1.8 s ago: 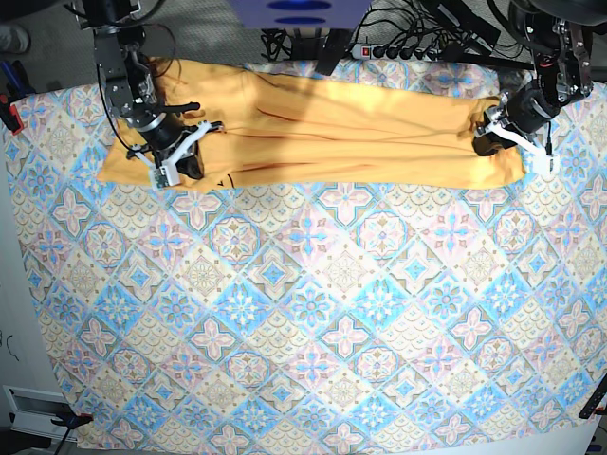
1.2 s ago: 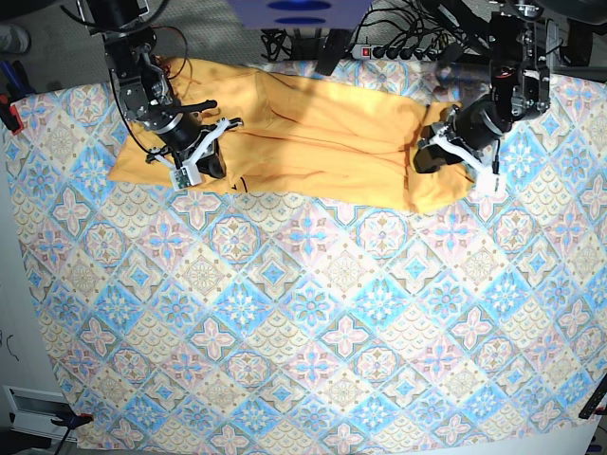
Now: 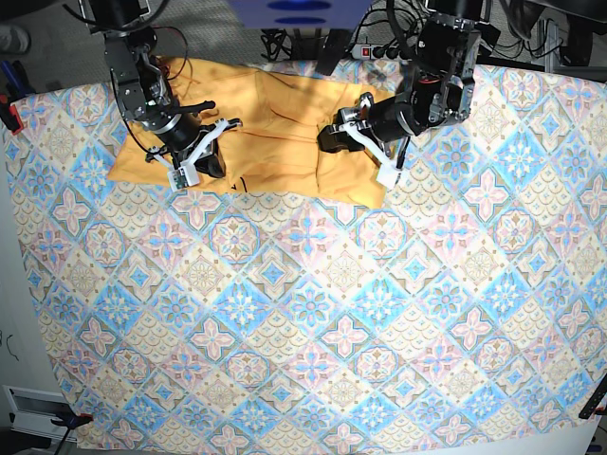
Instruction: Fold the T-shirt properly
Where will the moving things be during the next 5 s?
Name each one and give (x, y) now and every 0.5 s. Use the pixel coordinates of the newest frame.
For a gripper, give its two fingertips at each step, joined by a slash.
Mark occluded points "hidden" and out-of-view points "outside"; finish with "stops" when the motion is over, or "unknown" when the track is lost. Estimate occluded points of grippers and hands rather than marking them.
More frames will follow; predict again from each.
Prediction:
robot's left gripper: (330, 134)/(318, 134) (318, 150)/(301, 146) (341, 157)/(324, 151) (365, 155)/(348, 147) (382, 145)/(377, 144) (373, 140)/(369, 139) (301, 129)/(297, 128) (326, 147)/(322, 145) (344, 125)/(340, 123) (361, 166)/(354, 163) (350, 159)/(332, 152)
robot's right gripper: (223, 153)/(223, 154) (223, 155)/(222, 155) (222, 156)/(222, 156) (223, 157)/(223, 157) (223, 157)/(223, 157) (223, 157)/(223, 157) (223, 157)/(223, 157) (223, 157)/(223, 157) (223, 159)/(223, 159) (207, 165)/(207, 165) (164, 165)/(164, 165)

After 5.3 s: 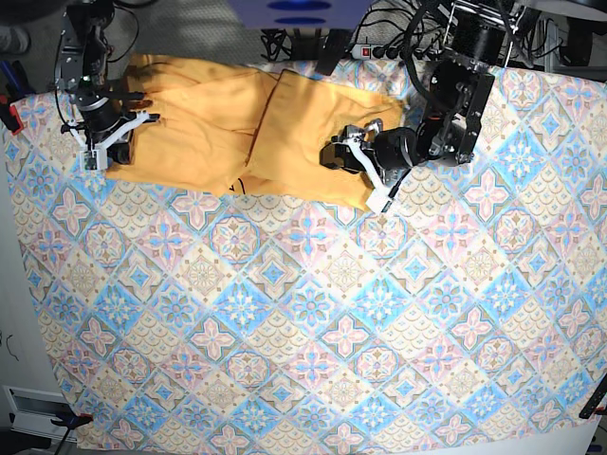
yellow T-shirt: (256, 133) (256, 133) (256, 133) (256, 133) (256, 133) (256, 133) (256, 133) (257, 138) (260, 152) (275, 160) (284, 163)
robot's left gripper: (341, 154)/(324, 147) (343, 153)/(326, 147) (343, 153)/(326, 147) (343, 152)/(326, 146) (343, 153)/(326, 146) (343, 152)/(326, 146) (343, 152)/(326, 146) (344, 153)/(327, 146) (335, 169)/(318, 164) (332, 170)/(315, 165) (338, 169)/(321, 164)
robot's right gripper: (132, 150)/(129, 150) (127, 127)/(110, 128) (132, 119)/(111, 121) (148, 139)/(119, 138) (137, 118)/(110, 115) (152, 105)/(125, 101) (170, 117)/(154, 116) (166, 121)/(163, 120) (168, 172)/(165, 172) (213, 180)/(210, 181) (229, 180)/(225, 182)

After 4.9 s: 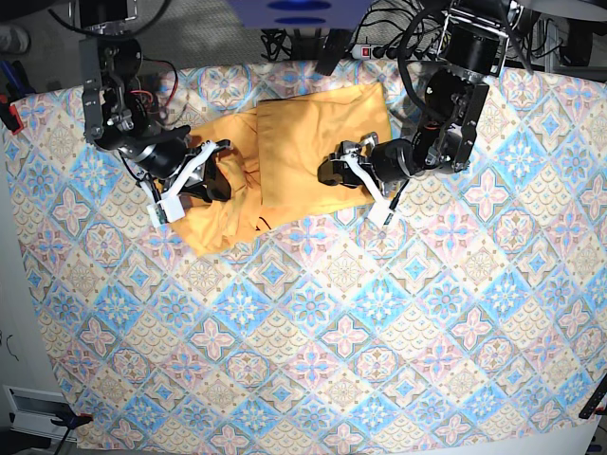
yellow T-shirt: (282, 163) (292, 161) (298, 163) (305, 169) (308, 174) (301, 180) (300, 181) (300, 183) (300, 186) (302, 184) (305, 183)
robot's left gripper: (338, 169)/(321, 164) (336, 173)/(319, 168) (349, 183)/(331, 176) (369, 137)/(351, 129) (384, 135)/(370, 129) (377, 165)/(376, 165) (368, 182)/(367, 181) (401, 146)/(400, 145) (382, 177)/(381, 177) (367, 203)/(366, 203) (362, 202)/(361, 201)
robot's right gripper: (227, 184)/(224, 185) (260, 172)/(257, 174) (279, 164)/(276, 166) (269, 198)/(266, 200) (253, 202)/(249, 203) (253, 202)/(249, 204) (245, 206)/(242, 208) (245, 207)/(241, 209) (245, 207)/(241, 209) (229, 214)/(225, 215) (285, 181)/(282, 183)

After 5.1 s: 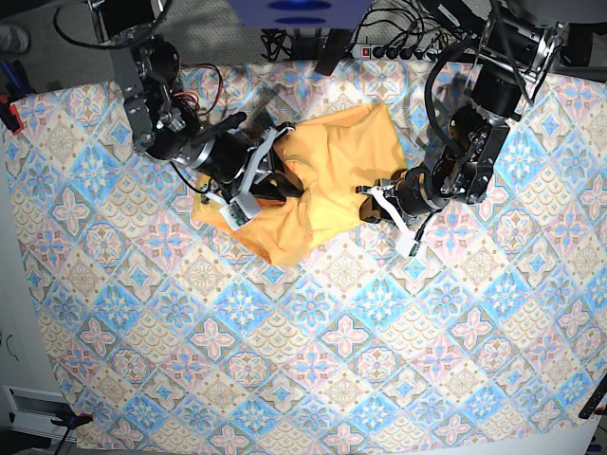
yellow T-shirt: (305, 183) (321, 179) (328, 179) (330, 182) (325, 191) (324, 190) (320, 188) stops
robot's left gripper: (362, 202)/(361, 201) (378, 197)/(377, 196) (401, 143)/(401, 143) (378, 147)/(377, 147) (368, 159)/(368, 159) (368, 156)/(367, 156) (374, 152)/(373, 152) (379, 153)/(378, 153) (378, 156)/(377, 156) (372, 158)/(371, 157) (373, 156)/(372, 155)
robot's right gripper: (295, 179)/(292, 181) (307, 194)/(304, 196) (327, 180)/(324, 183) (341, 169)/(338, 172) (357, 185)/(355, 187) (356, 187)/(341, 201) (320, 235)/(298, 248) (270, 201)/(266, 202) (308, 170)/(308, 171) (332, 146)/(327, 151) (305, 203)/(298, 209)

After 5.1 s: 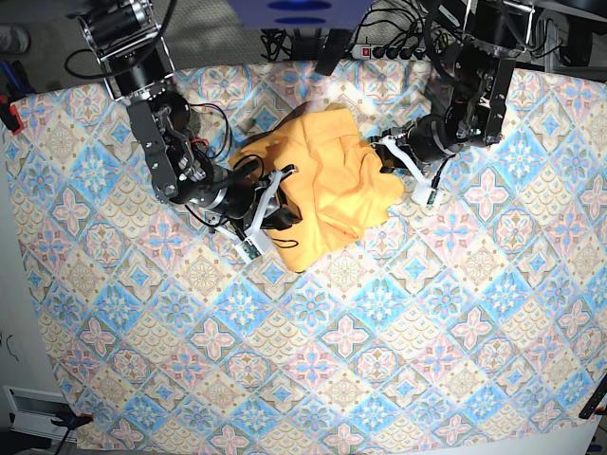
yellow T-shirt: (320, 185) (322, 183) (329, 182) (326, 178) (324, 178) (321, 178) (319, 177) (300, 184) (282, 191) stops
robot's left gripper: (373, 156)/(372, 156) (373, 156)/(372, 155) (374, 156)/(373, 156) (377, 156)/(376, 155) (375, 140)/(374, 140) (335, 121)/(334, 120) (347, 138)/(346, 138) (382, 180)/(381, 180) (354, 163)/(353, 162) (311, 141)/(310, 141) (321, 158)/(320, 157)
robot's right gripper: (296, 207)/(288, 212) (323, 201)/(316, 205) (365, 192)/(361, 195) (347, 227)/(343, 230) (333, 236)/(329, 238) (314, 233)/(314, 233) (297, 227)/(296, 228) (252, 229)/(252, 229) (250, 261)/(250, 261) (247, 270)/(247, 270) (222, 262)/(222, 262)

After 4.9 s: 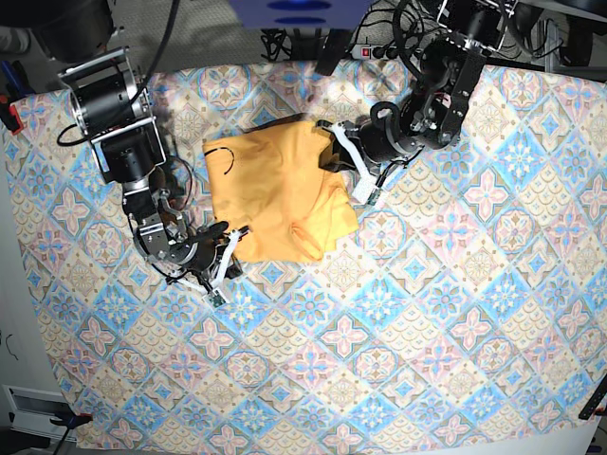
robot's left gripper: (320, 151)/(320, 151) (335, 174)/(335, 174) (344, 207)/(344, 207) (336, 210)/(335, 210) (329, 158)/(328, 157) (323, 152)/(323, 152) (337, 187)/(336, 187) (319, 217)/(319, 216) (328, 229)/(327, 228) (359, 181)/(358, 180) (388, 171)/(387, 171)
robot's right gripper: (231, 263)/(231, 263) (207, 237)/(207, 237) (208, 222)/(208, 222) (166, 249)/(166, 249) (221, 254)/(221, 254) (236, 249)/(236, 249) (214, 227)/(214, 227) (207, 186)/(207, 186) (185, 194)/(184, 194) (209, 205)/(209, 205) (287, 160)/(287, 160)

